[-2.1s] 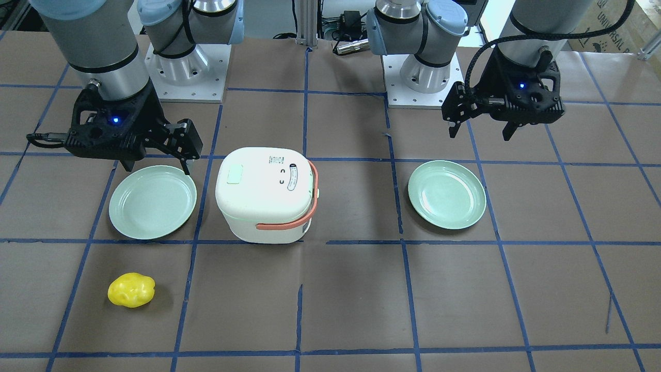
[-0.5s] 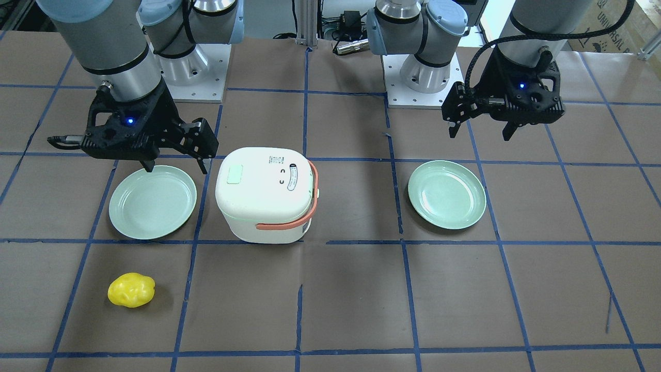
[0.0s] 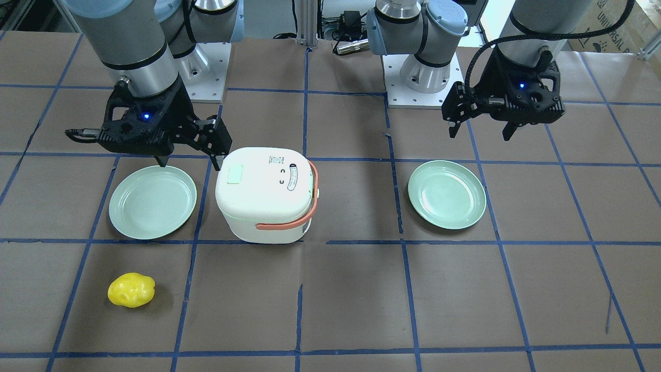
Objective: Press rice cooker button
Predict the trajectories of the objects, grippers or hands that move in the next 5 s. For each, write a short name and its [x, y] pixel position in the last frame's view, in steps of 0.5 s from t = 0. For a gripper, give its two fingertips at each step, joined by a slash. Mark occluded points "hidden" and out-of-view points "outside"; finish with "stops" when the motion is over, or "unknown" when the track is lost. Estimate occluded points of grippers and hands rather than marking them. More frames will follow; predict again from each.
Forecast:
robot's right gripper: [235, 154]/[191, 149] [245, 143]/[205, 136] [242, 140]/[228, 137] [243, 145]/[235, 144] [246, 156]/[240, 155] [248, 157]/[242, 156] [248, 158]/[246, 158] [248, 158]/[246, 158] [246, 157]/[230, 154] [259, 149]/[224, 142] [248, 153]/[209, 147]

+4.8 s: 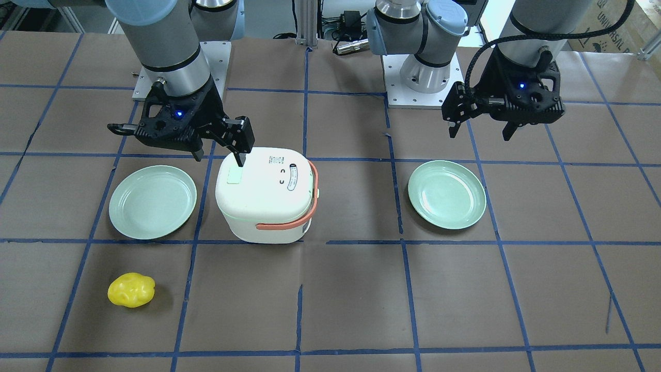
robot's right gripper: [256, 152]/[224, 146] [233, 154]/[190, 149] [228, 155]/[185, 150] [230, 155]/[186, 150] [233, 153]/[191, 148] [253, 156]/[219, 152] [254, 163]/[249, 162] [257, 166]/[255, 165] [256, 163]/[255, 163] [249, 160]/[248, 160] [250, 160]/[249, 159]

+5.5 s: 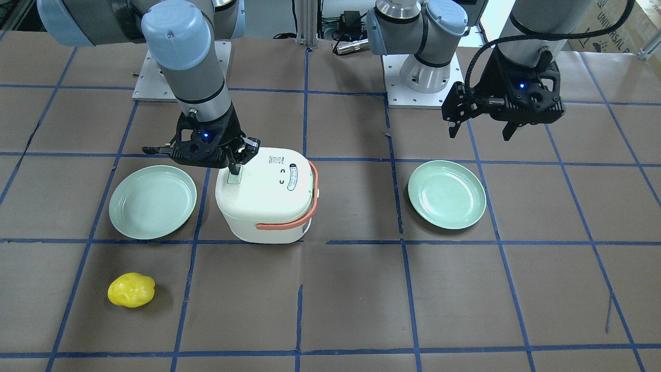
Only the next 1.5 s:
white rice cooker lid: [264, 182] [264, 182] [280, 172] [297, 160]
robot's right gripper: [254, 160]/[253, 160] [254, 160]/[253, 160] [248, 156]/[237, 155] [225, 148]/[183, 142]

